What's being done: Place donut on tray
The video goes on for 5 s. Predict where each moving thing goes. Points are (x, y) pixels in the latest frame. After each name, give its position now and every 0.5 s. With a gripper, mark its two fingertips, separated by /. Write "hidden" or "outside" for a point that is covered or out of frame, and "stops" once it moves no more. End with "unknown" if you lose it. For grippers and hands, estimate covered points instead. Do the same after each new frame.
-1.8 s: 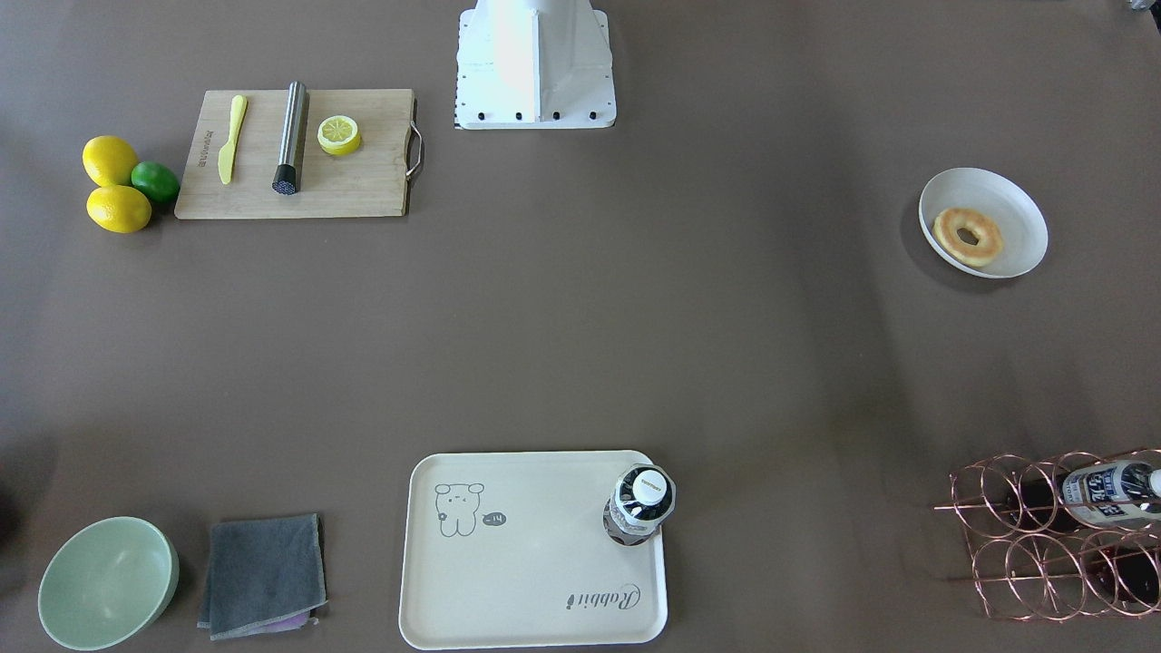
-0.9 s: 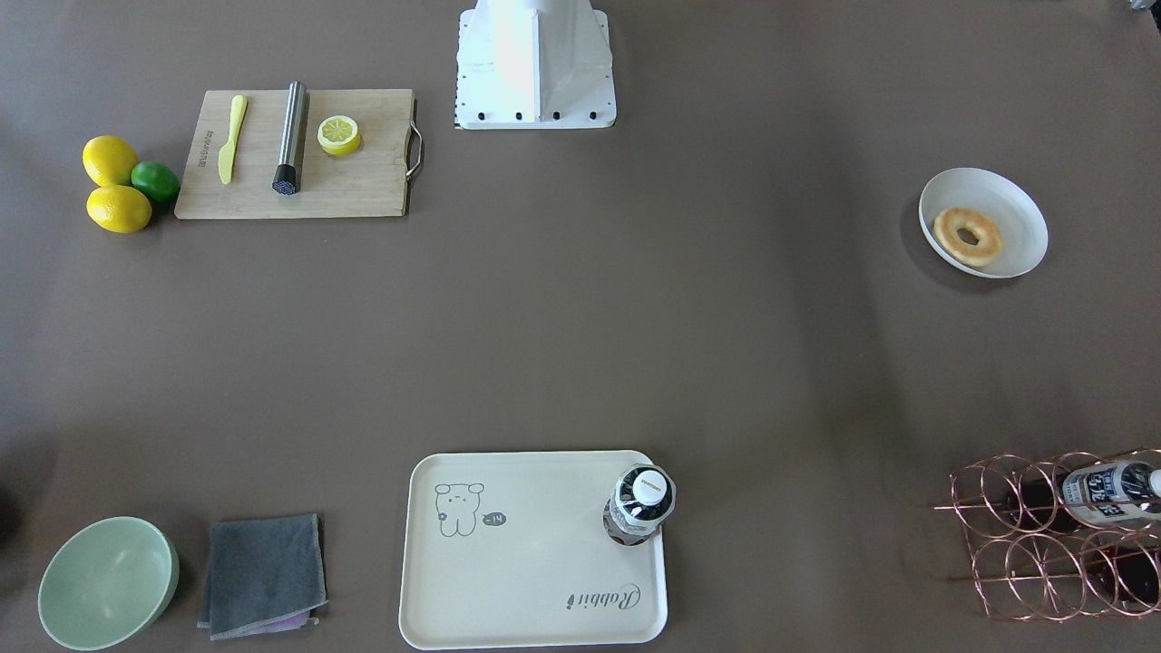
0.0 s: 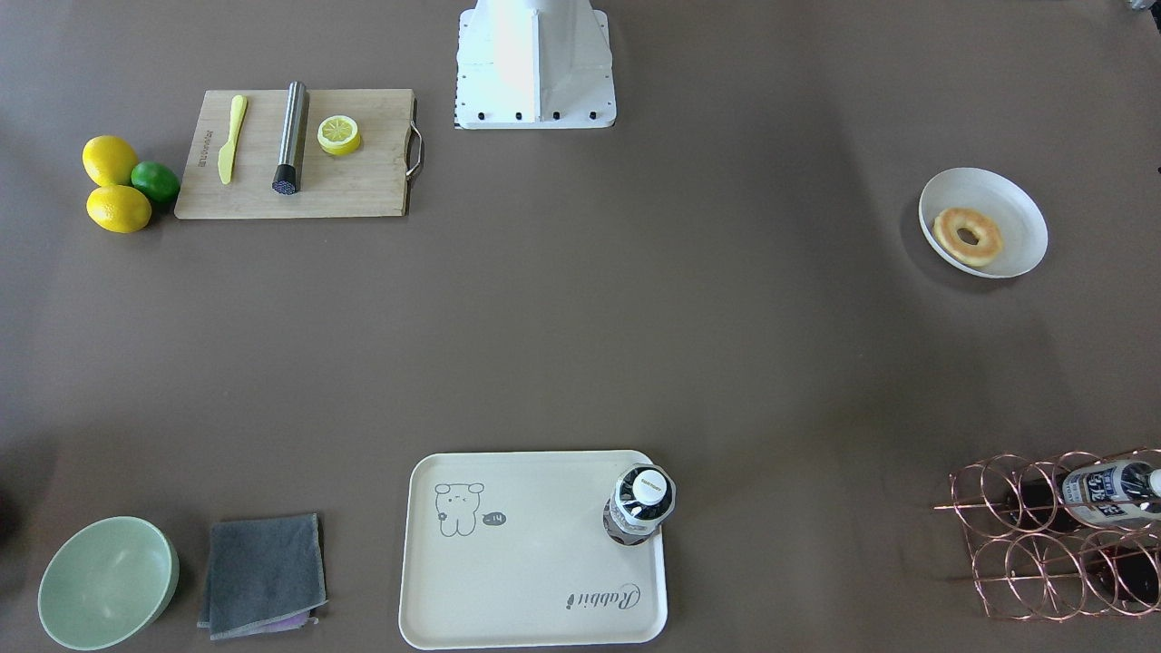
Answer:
white shallow bowl: (983, 223) (983, 223) (983, 223) (983, 223) (979, 224) (961, 228) (943, 231) (853, 244) (744, 259) (632, 259) (514, 234)
golden ring donut: (967, 236) (967, 236) (967, 236) (967, 236) (963, 237) (946, 244) (929, 251) (838, 264) (730, 279) (618, 279) (499, 255)
robot's left gripper: outside outside/(1117, 208) (1105, 244)/(1056, 231) (1062, 244)/(1021, 230) (1038, 241)/(1020, 234) (1024, 234)/(1022, 233) (1002, 235)/(1001, 234) (952, 251)/(951, 250) (842, 278)/(840, 277) (671, 249)/(669, 249) (547, 209)/(544, 208)
robot's right gripper: outside outside outside outside outside outside outside outside outside outside (9, 252)/outside

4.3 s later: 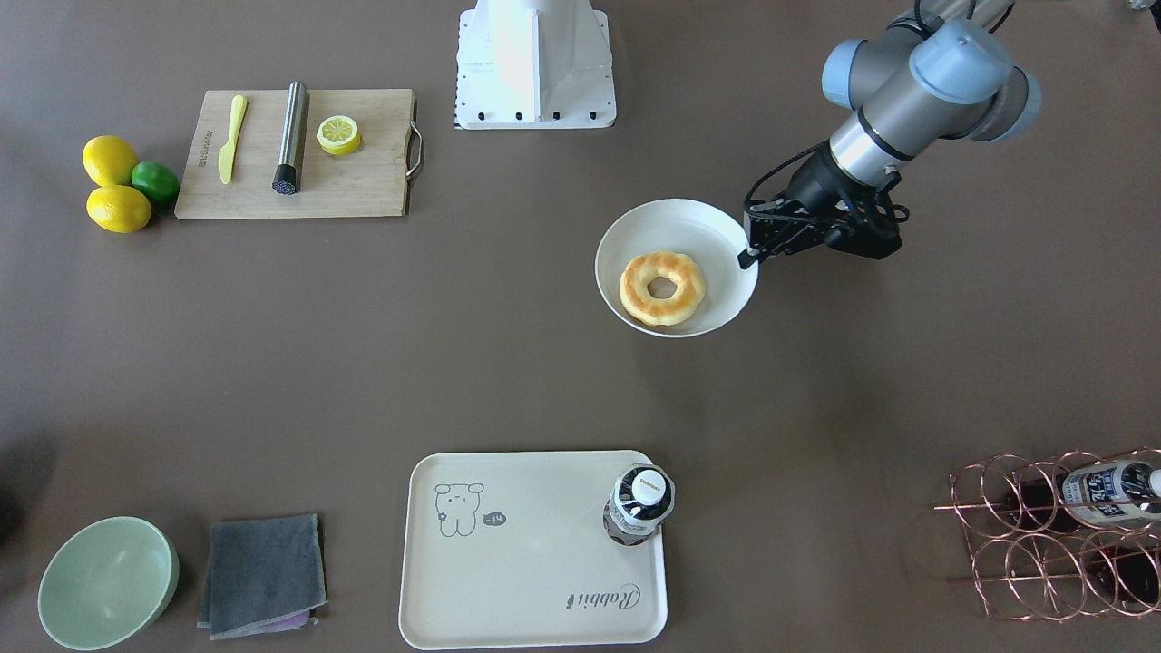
white shallow bowl: (677, 268) (558, 243) (453, 222) (446, 227) (439, 232) (434, 236) (434, 236) (434, 235) (434, 233) (434, 231) (421, 251)
golden ring donut: (662, 288) (544, 264) (438, 244) (431, 248) (425, 253) (419, 258) (420, 258) (420, 256) (420, 254) (419, 252) (405, 270)
robot's left gripper: (746, 265)/(744, 264) (573, 219)/(570, 219) (526, 213)/(524, 213) (511, 219)/(508, 219) (509, 221)/(506, 221) (510, 221)/(506, 221) (510, 220)/(507, 220) (511, 220)/(508, 220) (511, 220)/(508, 220) (510, 219)/(507, 219) (544, 222)/(505, 217)
robot's right gripper: outside outside (125, 254)/(83, 249) (279, 217)/(242, 211) (358, 207)/(327, 197) (380, 199)/(350, 188) (382, 198)/(365, 191) (386, 195)/(375, 191) stops

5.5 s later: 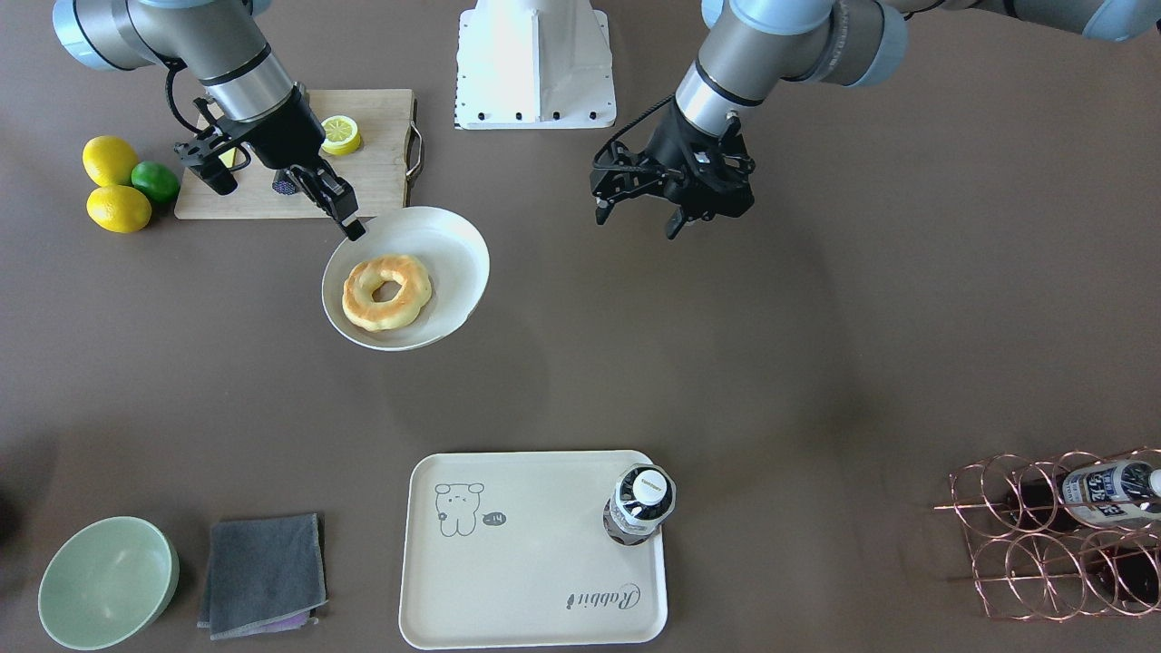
white shallow bowl: (404, 278) (408, 373) (438, 436) (471, 495) (503, 554) stops
golden ring donut: (386, 292) (385, 383) (413, 442) (445, 498) (476, 555) stops
robot's left gripper: (664, 234)/(601, 220) (826, 259)/(763, 239) (951, 269)/(888, 245) (980, 268)/(916, 244) (983, 269)/(919, 245) (981, 270)/(919, 245) (1069, 285)/(1007, 254) outside/(1100, 266) outside outside outside
robot's right gripper: (361, 236)/(360, 236) (365, 316)/(364, 315) (409, 411)/(408, 410) (455, 473)/(454, 472) (468, 489)/(461, 479) (445, 486)/(407, 449) (293, 441)/(242, 412) outside outside outside outside

